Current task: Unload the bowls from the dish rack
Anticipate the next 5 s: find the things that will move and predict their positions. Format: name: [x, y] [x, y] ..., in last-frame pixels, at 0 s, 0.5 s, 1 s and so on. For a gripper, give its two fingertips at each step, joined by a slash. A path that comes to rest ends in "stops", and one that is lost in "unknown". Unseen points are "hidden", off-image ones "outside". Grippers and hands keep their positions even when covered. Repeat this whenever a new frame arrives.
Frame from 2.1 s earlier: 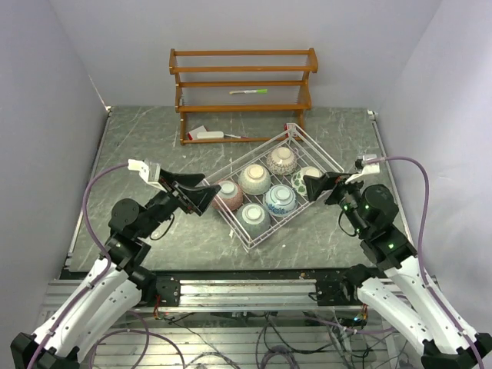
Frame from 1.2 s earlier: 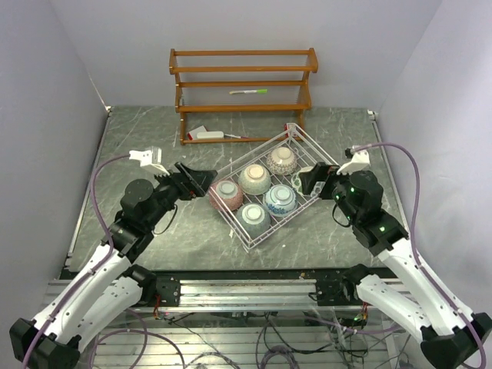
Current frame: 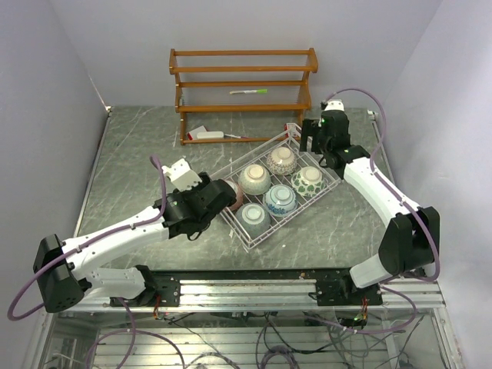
white wire dish rack: [271, 187] [271, 187] [271, 187] [271, 187] [266, 185] [256, 185] stops
pale green patterned bowl: [254, 179] [254, 179] [254, 179] [254, 179] [251, 178] [237, 176] [241, 173] stops
blue and white floral bowl: [280, 200] [280, 200] [280, 200] [280, 200] [275, 199] [260, 201] stops
grey-blue bowl: [253, 220] [253, 220] [253, 220] [253, 220] [247, 218] [226, 214] [223, 208] stops
pink patterned bowl: [226, 196] [226, 196] [226, 196] [226, 196] [222, 193] [207, 188] [211, 180] stops
brown speckled bowl: [282, 161] [282, 161] [282, 161] [282, 161] [278, 161] [270, 163] [276, 166] [279, 168] stops
green leaf-print bowl: [308, 181] [308, 181] [308, 181] [308, 181] [304, 182] [291, 188] [293, 192] [294, 195] stops
robot's left gripper: [202, 198]/[217, 189] [207, 199]/[219, 191] [214, 198]/[219, 195] [217, 196]/[219, 194] [211, 192]/[212, 191] [193, 185]/[193, 184] [195, 174]/[195, 174] [196, 171]/[197, 171] [192, 173]/[197, 171] [173, 181]/[195, 170] [170, 188]/[191, 177]
robot's right gripper: [304, 141]/[330, 141] [308, 150]/[330, 151] [313, 149]/[325, 150] [311, 149]/[326, 150] [313, 150]/[323, 151] [307, 159]/[309, 159] [311, 165]/[313, 165] [313, 172]/[315, 172] [307, 170]/[319, 170] [305, 161]/[325, 162] [277, 159]/[298, 156]

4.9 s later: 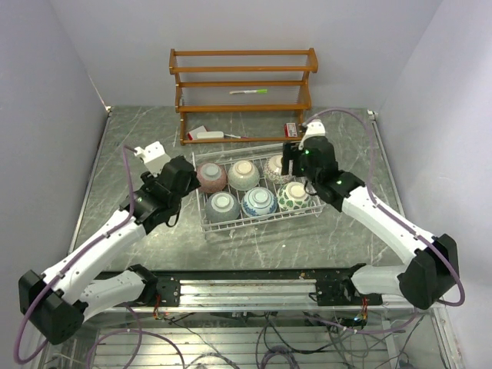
pale green patterned bowl: [244, 175] [244, 175] [244, 175] [244, 175] [243, 175] [242, 175] [244, 175] [248, 170] [254, 167] [261, 164] [264, 162]
robot's left gripper: [169, 185]/[191, 174] [183, 196]/[201, 189] [187, 196]/[204, 189] [188, 200]/[204, 193] [190, 200]/[205, 194] [190, 201]/[206, 194] [191, 201]/[207, 195] [190, 198]/[211, 190] [191, 181]/[211, 172] [228, 176]/[244, 170] [239, 180]/[248, 174]
robot's right gripper: [283, 159]/[304, 157] [263, 171]/[290, 165] [245, 171]/[268, 163] [232, 166]/[254, 157] [233, 169]/[250, 162] [235, 167]/[248, 162] [238, 165]/[251, 160] [243, 159]/[257, 156] [254, 150]/[267, 148] [263, 150]/[275, 149] [265, 150]/[277, 149]

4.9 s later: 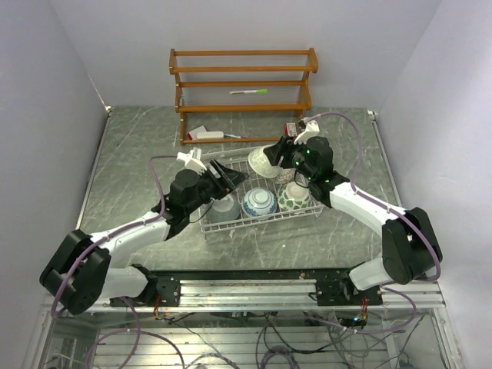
pale green patterned bowl: [264, 162] [261, 162] [259, 162] [259, 162] [256, 163] [253, 166] [257, 160] [231, 138] hidden [151, 194] [151, 196]
robot's left gripper: [238, 181]/[247, 174] [244, 174]/[250, 170] [247, 175]/[252, 170] [248, 176]/[253, 172] [253, 170]/[256, 168] [257, 166]/[257, 165] [260, 165]/[260, 165] [257, 137]/[257, 137] [167, 148]/[167, 148] [163, 183]/[163, 183] [165, 190]/[165, 190]
robot's right gripper: [265, 150]/[277, 149] [262, 150]/[273, 150] [262, 149]/[273, 148] [261, 149]/[272, 148] [259, 152]/[269, 151] [259, 152]/[267, 151] [264, 149]/[267, 148] [284, 147]/[290, 147] [287, 156]/[293, 156] [286, 160]/[292, 160] [285, 162]/[292, 162]

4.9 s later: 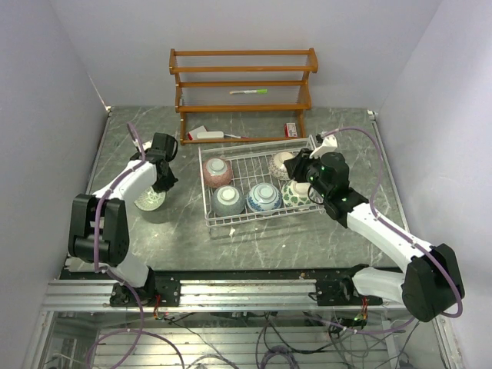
robot's left gripper: [165, 189]/[165, 189] [164, 193]/[167, 192] [162, 188]/[174, 183] [154, 174]/[173, 164] [166, 176]/[182, 168] [168, 176]/[183, 169] [169, 178]/[183, 171] stops
robot's right gripper: [285, 161]/[292, 162] [285, 163]/[291, 163] [281, 165]/[291, 165] [268, 172]/[289, 169] [257, 185]/[278, 179] [260, 188]/[273, 185] [261, 188]/[273, 184] [260, 190]/[278, 185] [261, 191]/[278, 187] [263, 190]/[276, 187] [260, 180]/[273, 177]

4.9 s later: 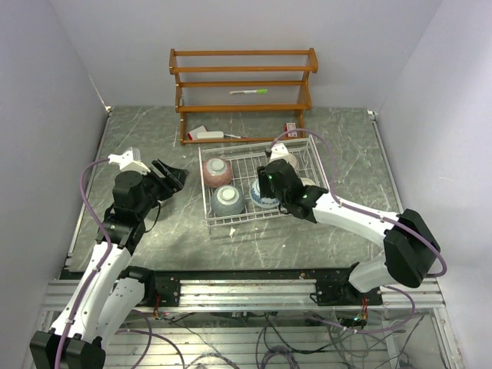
blue and white floral bowl: [267, 193] [263, 182] [261, 175] [265, 168] [264, 165] [262, 166] [261, 168] [261, 170] [260, 169] [228, 162] hidden
robot's left gripper: [172, 178]/[186, 171] [179, 174]/[192, 167] [204, 171]/[212, 166] [233, 174]/[239, 170] [245, 176]/[250, 173] [247, 176]/[253, 173] [255, 172]/[260, 170] [263, 171]/[263, 171] [265, 172]/[265, 172] [244, 156]/[244, 156] [184, 170]/[184, 170]
robot's right gripper: [261, 183]/[274, 180] [258, 169]/[271, 166] [257, 165]/[270, 163] [268, 153]/[280, 153] [268, 155]/[277, 156] [267, 155]/[276, 155] [267, 156]/[276, 156] [268, 157]/[276, 158] [274, 156]/[276, 156] [284, 156]/[288, 156] [281, 163]/[285, 163]

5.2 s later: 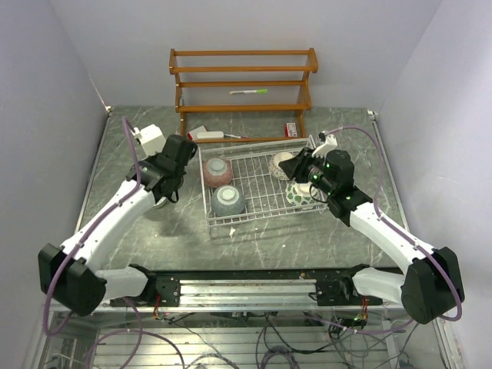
grey-blue bowl: [228, 201] [228, 201] [228, 201] [228, 201] [228, 201] [228, 201] [228, 201] [228, 201] [228, 201] [229, 201] [236, 192]
robot's left gripper: [167, 170]/[167, 170] [163, 174]/[163, 174] [166, 180]/[166, 180] [163, 185]/[167, 184] [162, 182]/[168, 179] [180, 174]/[187, 171] [184, 180]/[190, 177] stops
robot's right gripper: [280, 163]/[284, 164] [280, 164]/[285, 164] [281, 164]/[285, 164] [281, 166]/[285, 166] [278, 168]/[285, 168] [240, 184]/[259, 178] [219, 194]/[239, 184] [219, 193]/[236, 186] [220, 194]/[232, 188] [221, 193]/[233, 188] [229, 185]/[241, 180]

